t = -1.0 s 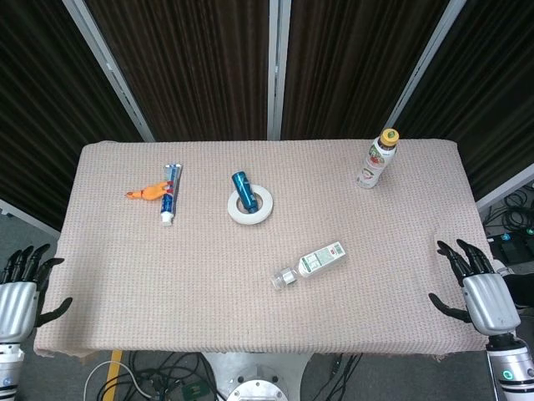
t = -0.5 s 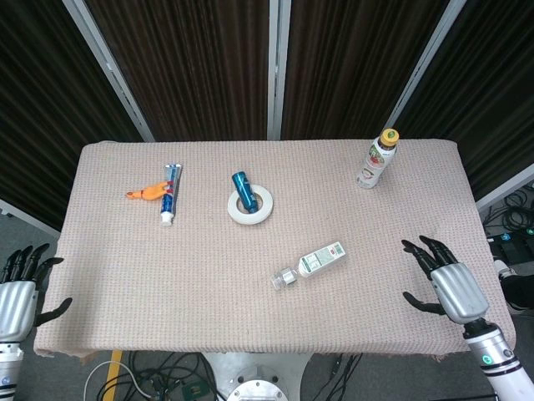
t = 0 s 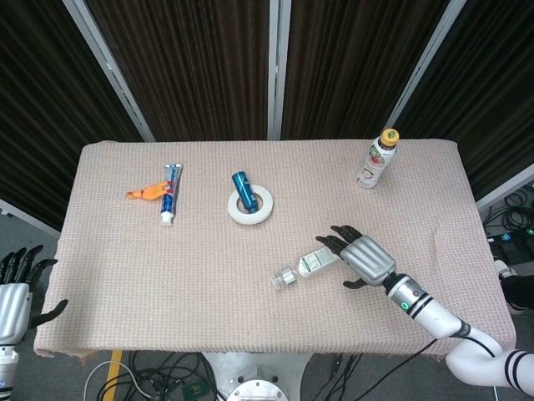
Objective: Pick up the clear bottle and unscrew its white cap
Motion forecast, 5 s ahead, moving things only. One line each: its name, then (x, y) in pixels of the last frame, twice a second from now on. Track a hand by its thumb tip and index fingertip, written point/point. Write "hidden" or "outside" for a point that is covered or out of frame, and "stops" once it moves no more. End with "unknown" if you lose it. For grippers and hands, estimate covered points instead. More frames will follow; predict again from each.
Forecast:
clear bottle: (312, 264) (312, 264) (297, 259) (275, 256) (261, 256) (259, 255) stops
white bottle cap: (277, 282) (277, 282) (259, 267) (237, 258) (224, 256) (222, 255) stops
left hand: (67, 301)/(57, 261) (68, 299)/(58, 260) (97, 283)/(92, 241) (165, 268)/(170, 226) (202, 268)/(213, 227) (212, 267)/(223, 225) (215, 267)/(225, 221) (217, 267)/(226, 218) (217, 267)/(226, 216) (215, 268)/(226, 222) (215, 267)/(227, 239)
right hand: (344, 284)/(316, 238) (326, 272)/(307, 245) (312, 268)/(302, 245) (285, 269)/(278, 243) (271, 269)/(264, 242) (269, 270)/(262, 242) stops

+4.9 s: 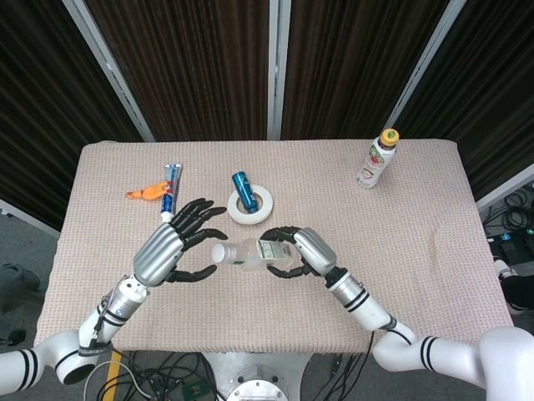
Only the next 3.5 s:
clear bottle: (257, 253) (258, 252) (259, 252) (259, 251) (263, 251) (282, 251) (290, 252) (285, 254)
white bottle cap: (219, 253) (219, 252) (220, 252) (221, 251) (214, 248) (185, 257) (171, 261) (174, 260)
left hand: (215, 267)/(227, 238) (215, 266)/(228, 243) (215, 264)/(228, 244) (217, 262)/(229, 243) (209, 260)/(220, 239) (180, 267)/(190, 243) (152, 268)/(158, 233) (137, 265)/(136, 216)
right hand: (268, 267)/(260, 239) (268, 267)/(260, 239) (269, 267)/(261, 239) (270, 266)/(262, 238) (275, 264)/(267, 237) (295, 262)/(286, 237) (308, 266)/(296, 236) (310, 273)/(292, 233)

